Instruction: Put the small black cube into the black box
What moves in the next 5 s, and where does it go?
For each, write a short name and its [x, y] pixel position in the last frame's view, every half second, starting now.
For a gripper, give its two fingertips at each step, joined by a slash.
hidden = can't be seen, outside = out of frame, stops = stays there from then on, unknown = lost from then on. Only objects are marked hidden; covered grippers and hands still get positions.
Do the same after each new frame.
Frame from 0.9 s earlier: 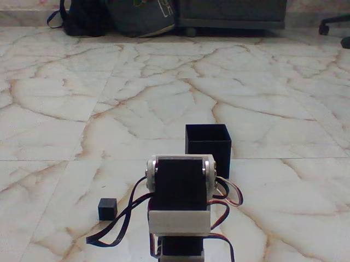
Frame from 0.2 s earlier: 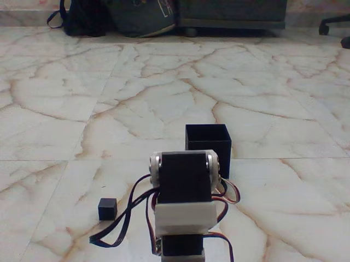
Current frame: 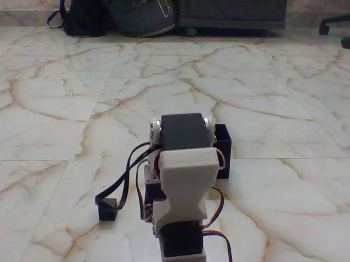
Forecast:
gripper: [172, 228]/[170, 228] [120, 150]/[114, 151] [109, 192]/[103, 190] [118, 216]/[112, 215] [122, 223]/[119, 223] [145, 159]/[142, 159] [203, 118]/[201, 118] [211, 118]/[206, 118] [189, 130]/[184, 129] [187, 170]/[181, 170] [192, 229]/[188, 228]

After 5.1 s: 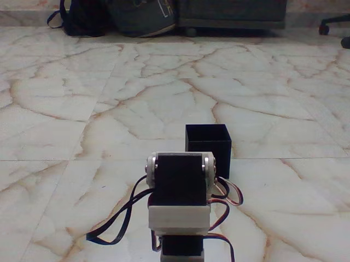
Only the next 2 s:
gripper: [192, 253]/[188, 253] outside stops

